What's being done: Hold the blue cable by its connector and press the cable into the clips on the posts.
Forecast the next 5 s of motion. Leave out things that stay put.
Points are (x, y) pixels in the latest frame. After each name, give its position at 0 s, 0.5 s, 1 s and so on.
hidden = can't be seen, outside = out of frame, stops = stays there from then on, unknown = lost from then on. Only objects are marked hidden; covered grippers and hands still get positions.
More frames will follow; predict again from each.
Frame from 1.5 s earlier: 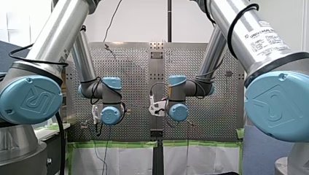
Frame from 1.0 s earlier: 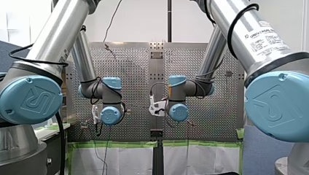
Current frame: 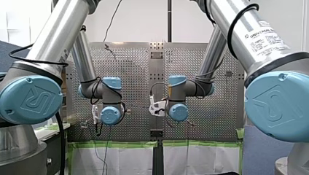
blue cable: (116, 121) (116, 121) (116, 121) (116, 121) (116, 121) (116, 121) (115, 124) (114, 128) (113, 132) (114, 130) (113, 123)
robot's left gripper: (122, 107) (122, 107) (122, 107) (122, 107) (122, 107) (122, 107) (122, 107) (125, 110) (124, 119) (126, 113) (123, 102)
robot's right gripper: (165, 104) (165, 104) (165, 104) (165, 104) (165, 104) (165, 104) (165, 103) (162, 106) (156, 117) (157, 116) (151, 97)

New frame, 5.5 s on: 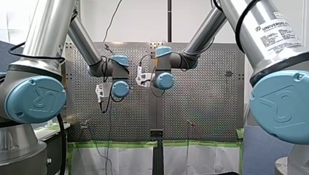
blue cable: (111, 114) (105, 107) (99, 100) (94, 96) (94, 94) (91, 92) (86, 91) (84, 91) (85, 91) (86, 91) (87, 93)
robot's left gripper: (120, 87) (115, 72) (107, 60) (103, 56) (103, 52) (99, 49) (95, 49) (95, 47) (96, 47) (97, 49) (98, 51)
robot's right gripper: (150, 81) (149, 62) (148, 59) (145, 54) (142, 53) (138, 52) (135, 51) (135, 49) (137, 49) (140, 48) (143, 53)

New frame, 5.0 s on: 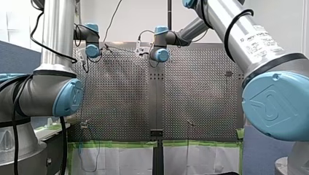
blue cable: (87, 93) (89, 93) (90, 93) (91, 93) (95, 93) (98, 92) stops
robot's left gripper: (98, 51) (97, 53) (97, 53) (95, 55) (96, 56) (97, 58) (98, 47) (103, 46) stops

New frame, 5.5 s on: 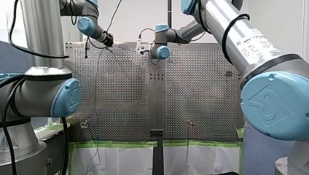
robot's left gripper: (112, 42) (113, 47) (115, 49) (115, 49) (115, 47) (114, 46) (116, 45) (118, 53) (125, 70) (132, 85) (136, 94)
robot's right gripper: (143, 51) (143, 54) (143, 54) (143, 54) (144, 54) (143, 54) (143, 54) (146, 61) (150, 70) (153, 77) (159, 89)

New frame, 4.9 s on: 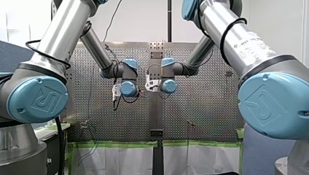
blue cable: (100, 86) (103, 88) (106, 90) (109, 92) (113, 94) (117, 96) (120, 96) (123, 97) (125, 98) (127, 97) (128, 97)
robot's left gripper: (136, 92) (136, 97) (140, 105) (143, 113) (149, 122) (156, 133) (163, 132) (172, 135) (176, 135) (180, 132) (184, 135)
robot's right gripper: (157, 85) (165, 105) (170, 125) (179, 139) (186, 137) (197, 136) (205, 132) (206, 127) (209, 127) (212, 125) (213, 121)

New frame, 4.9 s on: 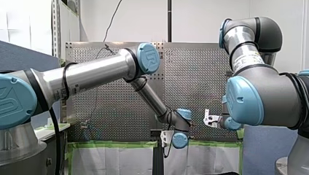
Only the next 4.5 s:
robot's left gripper: (183, 134) (184, 135) (187, 125) (184, 122) (183, 123) (182, 124) (181, 124) (180, 126) (178, 121) (175, 120)

